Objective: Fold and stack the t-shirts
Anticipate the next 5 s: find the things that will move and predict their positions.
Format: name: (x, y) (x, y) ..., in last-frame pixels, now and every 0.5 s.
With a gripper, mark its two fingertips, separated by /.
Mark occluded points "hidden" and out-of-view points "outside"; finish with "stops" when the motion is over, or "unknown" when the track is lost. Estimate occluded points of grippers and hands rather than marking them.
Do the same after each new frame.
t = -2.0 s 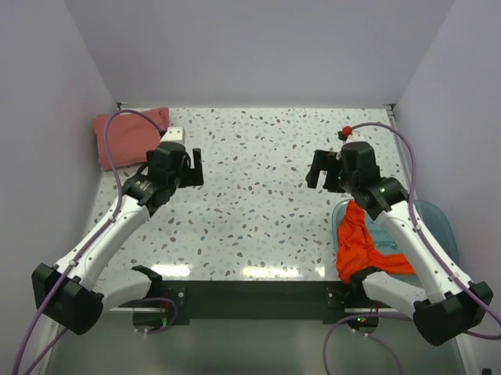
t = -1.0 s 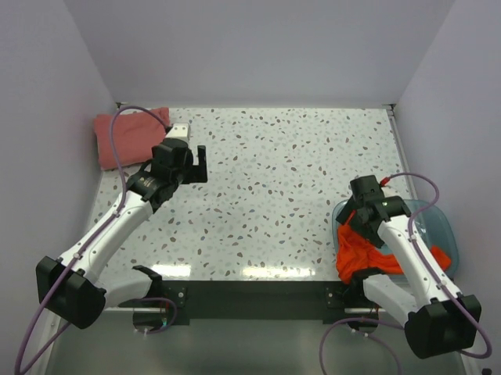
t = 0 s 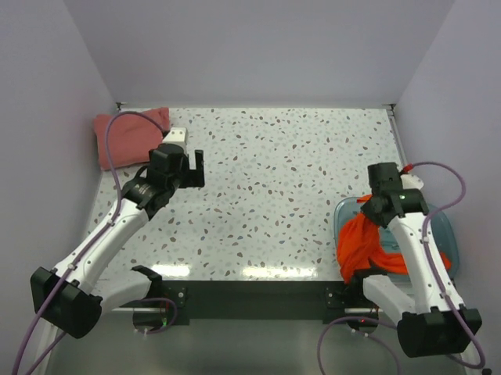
orange t-shirt: (376, 247) (359, 185) (341, 120) (265, 123) (253, 182) (253, 183) (259, 191) (282, 212) (285, 215) stops
robot's left gripper: (172, 171)/(201, 172) (172, 172)/(201, 173) (168, 173)/(197, 173) (166, 173)/(195, 173) (167, 183)/(195, 182) (177, 186)/(205, 186) (174, 190)/(202, 189) (190, 192)/(216, 191) (212, 170)/(235, 169) (237, 169)/(258, 169) (252, 172)/(252, 172)
robot's right gripper: (372, 216)/(373, 216) (423, 158)/(424, 158) (378, 79)/(378, 79) (273, 83)/(276, 84) (288, 166)/(309, 173) (233, 166)/(254, 164) (243, 180)/(243, 180) (282, 219)/(298, 216) (265, 188)/(284, 186) (265, 199)/(279, 197) (276, 202)/(277, 202)

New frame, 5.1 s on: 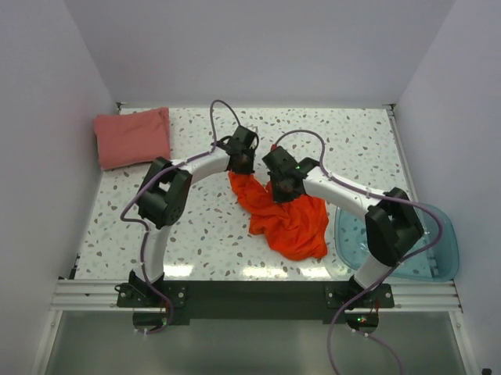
orange t-shirt: (286, 216) (275, 196) (249, 206) (250, 208) (250, 208) (250, 208) (259, 205) (270, 191) (255, 132) (258, 135) (258, 168)
robot's left gripper: (249, 172)/(249, 172) (197, 141)/(197, 141) (172, 204)/(172, 204) (171, 202)/(171, 202) (173, 203)/(173, 203) (174, 203)/(174, 203) (174, 199)/(174, 199) (175, 158)/(175, 158) (161, 69)/(161, 69) (124, 75)/(124, 75) (155, 78)/(155, 78)
robot's right gripper: (279, 201)/(279, 201) (296, 169)/(296, 169) (293, 230)/(311, 228) (272, 204)/(288, 203) (280, 212)/(295, 213) (282, 215)/(286, 215) (297, 203)/(297, 203) (319, 147)/(319, 147) (346, 85)/(346, 85) (384, 79)/(384, 79) (358, 73)/(358, 73)

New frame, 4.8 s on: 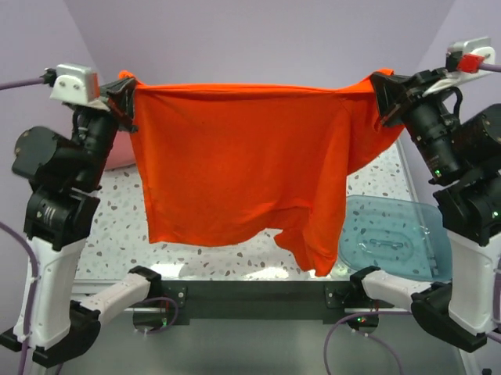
orange t-shirt: (254, 166) (266, 172) (266, 124) (257, 144) (262, 167) (266, 182) (266, 186) (266, 186) (266, 185) (261, 173) (260, 168)
robot's left gripper: (134, 76)/(134, 76) (176, 95)/(176, 95) (158, 76)/(158, 76) (124, 73)/(124, 73) (167, 94)/(167, 94) (177, 95)/(204, 97) (187, 159)/(212, 157) (199, 191)/(222, 187) (201, 184)/(224, 181) (196, 162)/(218, 161) (177, 158)/(202, 156)
robot's right gripper: (375, 70)/(375, 70) (329, 82)/(329, 82) (348, 66)/(348, 66) (385, 59)/(385, 59) (339, 60)/(339, 60) (276, 105)/(302, 101) (289, 153)/(315, 152) (281, 186)/(306, 186) (275, 197)/(298, 197) (258, 180)/(280, 180) (252, 172)/(275, 171)

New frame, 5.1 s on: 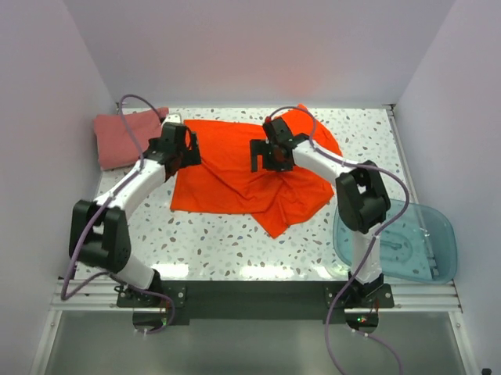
robot's left gripper: (168, 163)/(194, 159) (161, 208)/(182, 202) (167, 208)/(179, 204) (170, 204)/(171, 203) (169, 204)/(169, 204) (169, 205)/(169, 205) (167, 204)/(168, 203) (164, 204)/(165, 204) (157, 206)/(157, 206) (160, 184)/(160, 183) (170, 167)/(170, 167)
robot's right gripper: (253, 171)/(276, 170) (259, 196)/(283, 195) (265, 208)/(290, 207) (270, 226)/(295, 223) (260, 237)/(280, 232) (256, 237)/(273, 233) (265, 238)/(272, 236) (288, 247)/(288, 247) (303, 258)/(303, 258) (293, 227)/(293, 227) (286, 175)/(286, 175)

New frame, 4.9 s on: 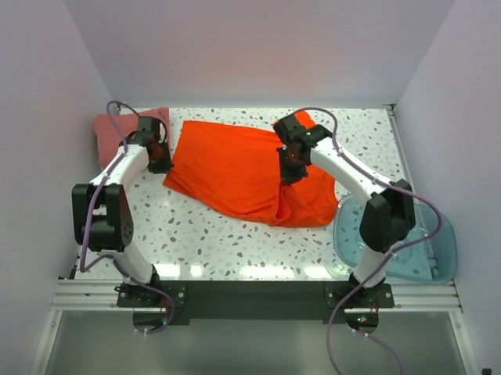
orange t-shirt: (254, 172) (254, 166) (255, 163) (257, 161) stops
robot's left gripper: (168, 172)/(169, 172) (169, 158)/(169, 158) (172, 152)/(172, 152) (172, 149)/(173, 149) (173, 145)/(173, 145) (176, 144)/(180, 143) (165, 148)/(188, 143) (162, 173)/(183, 170) (164, 176)/(181, 173) (167, 170)/(177, 168) (174, 170)/(174, 170)
robot's right gripper: (286, 184)/(286, 184) (291, 162)/(291, 162) (292, 155)/(292, 155) (302, 153)/(302, 153) (308, 152)/(308, 152) (309, 150)/(309, 150) (303, 148)/(325, 150) (308, 194)/(324, 195) (305, 200)/(320, 201) (306, 202)/(321, 203) (312, 209)/(316, 210)

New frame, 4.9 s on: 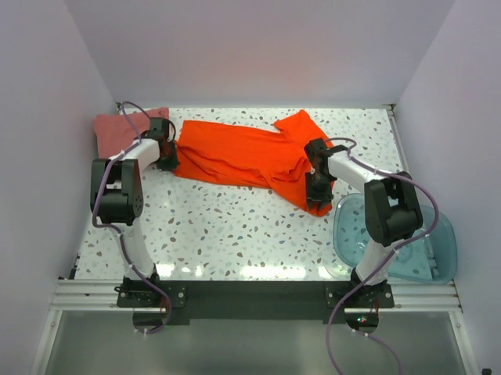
orange t-shirt: (258, 159) (255, 160) (248, 171) (245, 181) (244, 183) stops
robot's left gripper: (174, 170)/(174, 170) (169, 174)/(169, 174) (153, 186)/(153, 186) (139, 202)/(156, 197) (153, 187)/(179, 182) (168, 190)/(193, 187) (167, 203)/(192, 200) (166, 204)/(191, 201) (163, 206)/(187, 202) stops
robot's right gripper: (310, 209)/(318, 209) (319, 201)/(319, 201) (329, 206)/(329, 206) (324, 215)/(335, 213) (298, 178)/(317, 177) (283, 177)/(302, 178) (279, 183)/(297, 183) (290, 182)/(290, 182) (287, 169)/(296, 169) (283, 182)/(295, 182) (278, 187)/(288, 186)

